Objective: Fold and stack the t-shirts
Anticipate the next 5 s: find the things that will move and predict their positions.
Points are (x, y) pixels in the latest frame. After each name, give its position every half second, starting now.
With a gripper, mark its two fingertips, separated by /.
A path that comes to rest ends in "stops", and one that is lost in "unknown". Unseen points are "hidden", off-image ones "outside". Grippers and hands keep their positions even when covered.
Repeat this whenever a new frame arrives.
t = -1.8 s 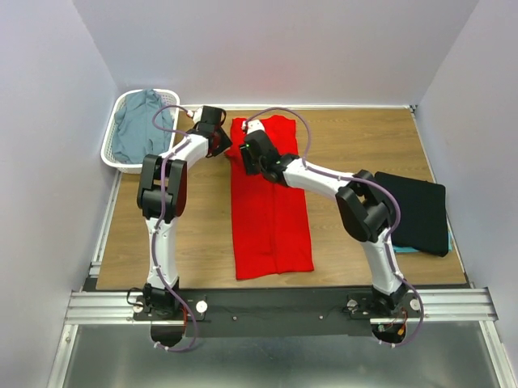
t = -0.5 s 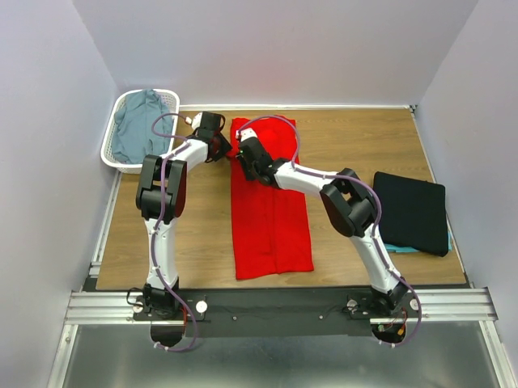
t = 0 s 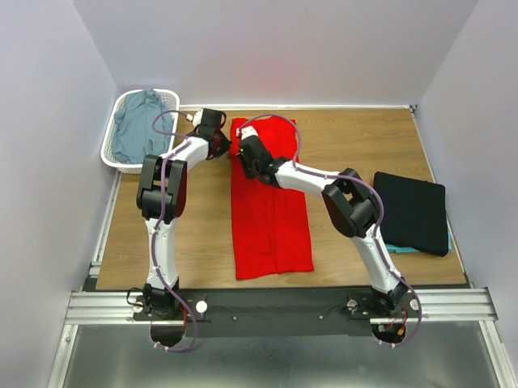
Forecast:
red t-shirt: (270, 200) (270, 200) (270, 200) (270, 200) (270, 200) (270, 200) (270, 200) (270, 200) (270, 201) (269, 192) (267, 179)
robot's left gripper: (227, 148)/(227, 148) (236, 127)/(236, 127) (259, 135)/(259, 135) (255, 131)/(262, 127) (241, 147)/(245, 145) (231, 217)/(239, 214) (232, 260)/(241, 258) (242, 269)/(248, 268) (244, 275)/(244, 275) (249, 247)/(249, 247) (246, 206)/(246, 206)
robot's right gripper: (247, 170)/(248, 169) (248, 165)/(248, 165) (260, 174)/(263, 174) (267, 165)/(275, 165) (266, 154)/(271, 155) (296, 198)/(303, 199) (311, 256)/(319, 258) (309, 264)/(318, 266) (312, 269)/(313, 269) (307, 252)/(307, 252) (293, 205)/(293, 205)

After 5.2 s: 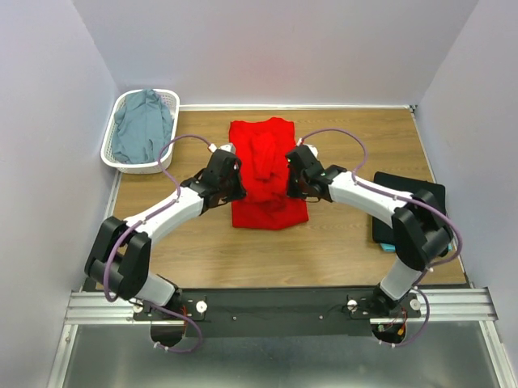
red t-shirt: (266, 175) (266, 173) (266, 171) (266, 171) (266, 171) (270, 168) (270, 167) (271, 167) (272, 174) (269, 187) (269, 187)
robot's left gripper: (246, 193)/(246, 193) (241, 184)/(241, 184) (237, 180)/(242, 178) (239, 171)/(239, 171) (261, 171)/(261, 171) (257, 172)/(257, 172) (256, 166)/(256, 166) (252, 174)/(252, 174) (249, 180)/(249, 180) (243, 199)/(243, 199) (241, 192)/(243, 191)
robot's right gripper: (289, 193)/(289, 193) (297, 178)/(297, 178) (292, 173)/(298, 174) (289, 165)/(298, 167) (271, 176)/(274, 176) (274, 171)/(276, 171) (278, 163)/(282, 164) (293, 165)/(296, 167) (296, 176)/(300, 177) (305, 194)/(308, 196) (289, 205)/(293, 205)

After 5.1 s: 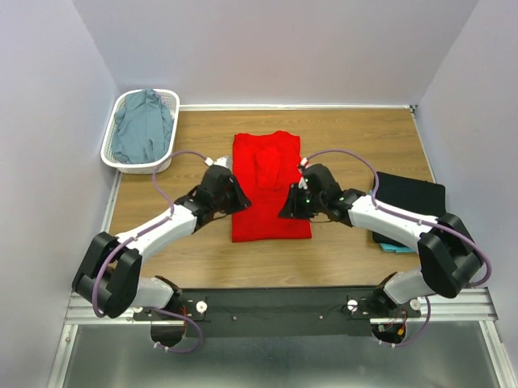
robot's left gripper: (248, 204)/(250, 203) (257, 235)/(259, 235) (245, 232)/(248, 231) (224, 243)/(232, 240) (224, 239)/(233, 235) (224, 238)/(232, 234) (227, 235)/(233, 232) (237, 236)/(237, 236) (239, 237)/(239, 237) (234, 225)/(234, 225) (241, 189)/(241, 189)
robot's right gripper: (281, 214)/(285, 214) (289, 236)/(294, 236) (299, 241)/(306, 242) (302, 239)/(312, 242) (301, 237)/(312, 240) (301, 234)/(312, 238) (300, 232)/(309, 236) (305, 234)/(305, 234) (306, 239)/(306, 239) (307, 238)/(307, 238) (317, 202)/(317, 202)

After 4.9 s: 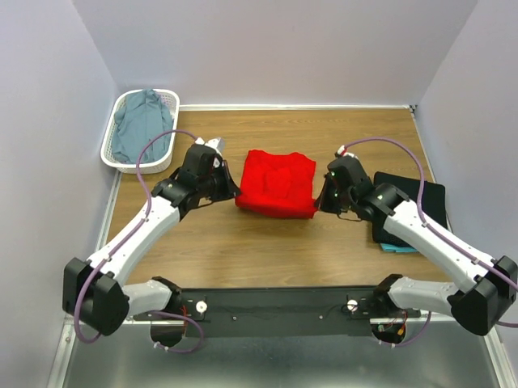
red t-shirt: (277, 184) (280, 180) (279, 172) (278, 165) (278, 165) (278, 166) (278, 198) (276, 203) (279, 201) stops
robot's left gripper: (241, 191)/(241, 191) (250, 161)/(250, 161) (252, 139)/(252, 139) (235, 128)/(245, 123) (280, 151)/(280, 151) (277, 177)/(277, 177) (277, 210)/(277, 210) (282, 199)/(282, 199) (283, 232)/(283, 232) (297, 213)/(297, 213) (304, 226)/(304, 226)
robot's right gripper: (317, 204)/(317, 204) (323, 180)/(323, 180) (312, 148)/(313, 148) (309, 143)/(323, 148) (290, 166)/(298, 168) (293, 176)/(300, 177) (297, 210)/(304, 212) (301, 190)/(303, 191) (310, 186)/(311, 186) (316, 172)/(325, 177) (314, 195)/(325, 202)

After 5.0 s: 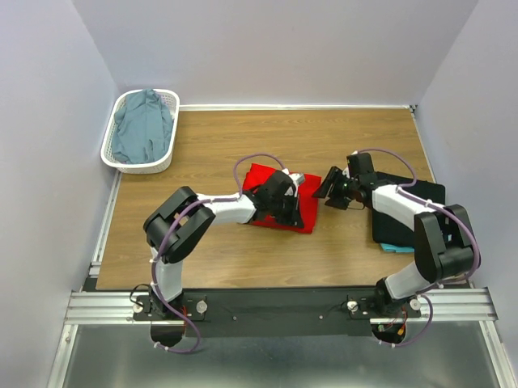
red t-shirt: (281, 200) (281, 200) (281, 199) (292, 198) (302, 189) (335, 180) (368, 170) (397, 164) (411, 166) (416, 171) (414, 190)
robot's left gripper: (304, 226)/(304, 226) (304, 226)/(304, 226) (305, 224)/(305, 224) (301, 192)/(301, 192) (297, 195)/(297, 195) (293, 195)/(293, 195) (295, 192)/(295, 192) (298, 187)/(298, 187) (298, 187)/(298, 187) (298, 187)/(298, 187) (302, 191)/(302, 191)
robot's right gripper: (314, 195)/(325, 202) (305, 201)/(316, 208) (307, 204)/(307, 204) (319, 203)/(319, 203) (331, 193)/(331, 193) (360, 158)/(360, 158) (401, 155)/(401, 155) (420, 159)/(420, 159) (430, 154)/(430, 154) (438, 152)/(438, 152) (430, 166)/(442, 188)

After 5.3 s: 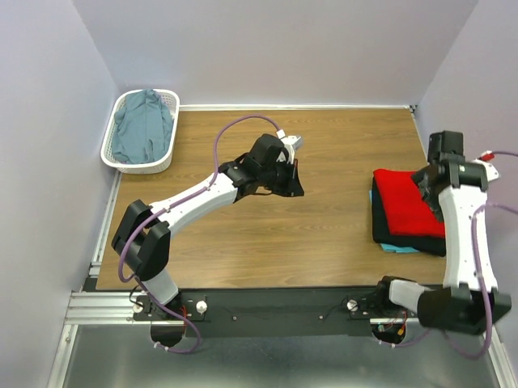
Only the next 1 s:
robot's left gripper: (304, 193)/(304, 193) (296, 193)/(296, 193) (243, 173)/(243, 173)
robot's right gripper: (423, 189)/(440, 215) (377, 172)/(397, 193) (289, 180)/(314, 186)

